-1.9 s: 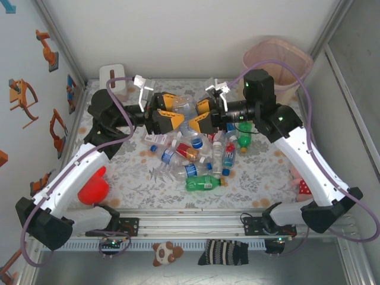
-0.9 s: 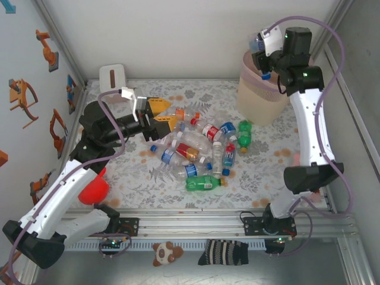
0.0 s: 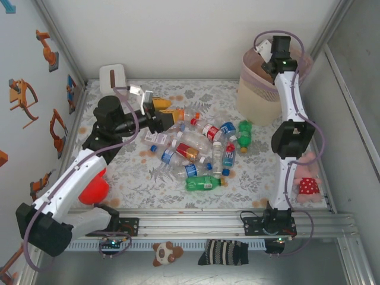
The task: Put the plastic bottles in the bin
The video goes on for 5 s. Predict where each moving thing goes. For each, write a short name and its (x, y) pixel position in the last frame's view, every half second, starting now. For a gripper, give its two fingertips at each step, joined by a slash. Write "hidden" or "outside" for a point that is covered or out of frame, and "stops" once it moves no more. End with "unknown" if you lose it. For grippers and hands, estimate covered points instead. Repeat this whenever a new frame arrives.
beige bin with pink liner: (271, 82) (271, 82) (271, 82) (271, 82) (271, 82) (271, 82) (265, 78) (259, 74) stops
robot's left gripper: (171, 103)/(178, 114) (174, 101)/(180, 110) (174, 101)/(180, 110) (174, 102)/(180, 111) (173, 104)/(179, 112) (172, 105)/(178, 113) (172, 106)/(178, 114) (172, 106)/(178, 114) (172, 107)/(178, 113) (150, 118)/(162, 114) (137, 135)/(147, 124)
robot's right gripper: (271, 64)/(280, 57) (270, 72)/(280, 63) (268, 73)/(281, 62) (268, 56)/(284, 52) (256, 55)/(268, 60) (239, 56)/(252, 60) (229, 62)/(238, 63) (229, 70)/(237, 69) (238, 67)/(247, 66) (250, 60)/(260, 60) (251, 71)/(261, 71)

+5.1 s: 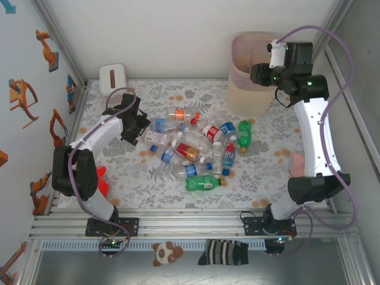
clear bottle with white cap and purple label: (159, 140) (159, 140) (159, 140) (158, 140) (153, 132) (153, 118) (173, 108) (187, 109) (190, 117) (193, 122) (197, 116)
robot's left gripper: (137, 139)/(146, 127) (145, 143)/(152, 130) (147, 145)/(153, 131) (146, 145)/(151, 132) (141, 138)/(145, 125) (135, 114)/(143, 103) (161, 93)/(169, 91) (180, 93)/(183, 105) (189, 105)/(189, 121) (191, 107)/(190, 125) (189, 103)/(189, 124)
robot's right gripper: (252, 71)/(263, 71) (254, 72)/(265, 72) (255, 73)/(266, 73) (255, 75)/(266, 75) (257, 74)/(268, 74) (253, 74)/(263, 74) (228, 80)/(236, 76) (204, 98)/(209, 86) (192, 125)/(193, 106) (193, 132)/(193, 117) (193, 130)/(194, 115)

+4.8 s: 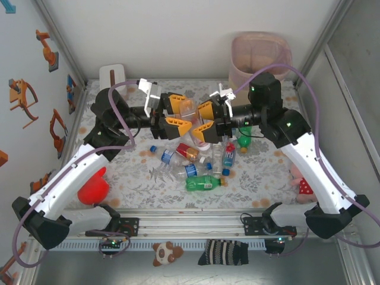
clear bottle with white cap and purple label: (193, 122) (202, 110) (236, 62) (254, 46) (258, 50) (257, 58) (256, 60) hidden hidden hidden hidden
robot's left gripper: (192, 107)/(190, 125) (179, 102)/(183, 124) (174, 103)/(181, 125) (172, 104)/(180, 124) (168, 104)/(178, 121) (167, 101)/(178, 117) (166, 100)/(176, 115) (159, 102)/(173, 111) (144, 106)/(161, 106) (134, 126)/(145, 117) (145, 146)/(152, 135)
robot's right gripper: (193, 132)/(193, 118) (199, 115)/(203, 101) (230, 55)/(241, 51) (262, 30)/(266, 43) (261, 43)/(258, 57) (259, 52)/(256, 65) (261, 50)/(257, 67) (269, 36)/(265, 55) (273, 32)/(274, 52) (280, 41)/(286, 59) (278, 69)/(290, 84)

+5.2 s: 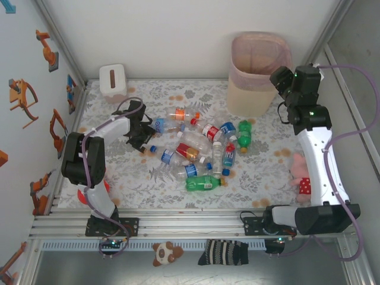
bottle with dark blue label and blue cap: (168, 156) (168, 156) (168, 156) (168, 156) (165, 152) (160, 139) (165, 128) (178, 131) (189, 134) stops
robot's left gripper: (146, 148)/(154, 138) (150, 152)/(156, 143) (150, 153)/(155, 144) (152, 152)/(156, 146) (149, 148)/(152, 143) (140, 129)/(144, 124) (152, 99)/(155, 97) (175, 98)/(176, 102) (183, 109)/(182, 116) stops
robot's right gripper: (279, 73)/(292, 88) (281, 75)/(294, 89) (281, 75)/(294, 90) (280, 78)/(294, 92) (282, 78)/(295, 92) (267, 74)/(281, 82) (238, 77)/(248, 75) (207, 104)/(212, 92) (194, 133)/(193, 115) (192, 141)/(188, 125) (191, 138)/(188, 127)

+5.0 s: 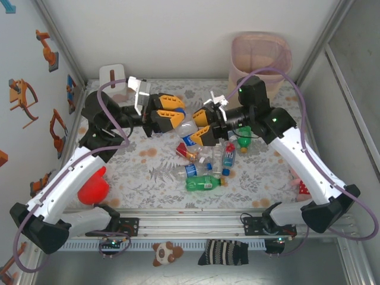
bottle with dark blue label and blue cap: (189, 134) (191, 126) (230, 69) (265, 43) (270, 53) (265, 63) hidden hidden hidden hidden hidden
robot's left gripper: (183, 107)/(182, 117) (168, 98)/(173, 117) (159, 95)/(169, 112) (162, 96)/(172, 109) (162, 100)/(173, 111) (165, 102)/(175, 112) (165, 103)/(175, 112) (165, 105)/(176, 112) (151, 112)/(162, 109) (147, 124)/(154, 114) (156, 133)/(160, 117)
robot's right gripper: (191, 138)/(188, 127) (192, 128)/(193, 117) (224, 75)/(234, 69) (262, 43)/(274, 43) (266, 55)/(276, 56) (262, 65)/(272, 66) (260, 65)/(273, 66) (265, 58)/(279, 59) (272, 53)/(287, 55) (271, 72)/(286, 75) (272, 83)/(286, 85)

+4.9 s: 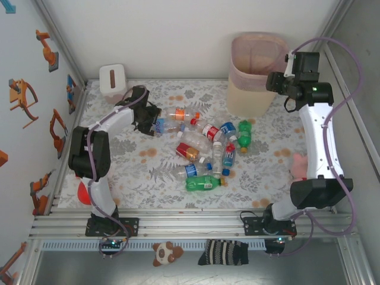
bottle with light blue label: (166, 126) (167, 125) (168, 125) (169, 124) (167, 124) (163, 111) (168, 103) (171, 101) (175, 99) (180, 95) (213, 68)
robot's left gripper: (155, 130)/(160, 116) (158, 132)/(161, 115) (159, 129)/(161, 113) (160, 131)/(162, 117) (158, 132)/(160, 120) (152, 118)/(157, 105) (153, 97)/(161, 88) (165, 91)/(173, 85) (165, 88)/(173, 82) (165, 86)/(173, 80) (150, 88)/(163, 80)
robot's right gripper: (272, 81)/(286, 83) (272, 85)/(287, 87) (275, 86)/(290, 89) (275, 89)/(290, 92) (277, 88)/(292, 91) (263, 89)/(276, 91) (219, 97)/(230, 94) (186, 102)/(198, 94) (172, 103)/(184, 93) (172, 103)/(178, 97) (181, 95)/(188, 90)

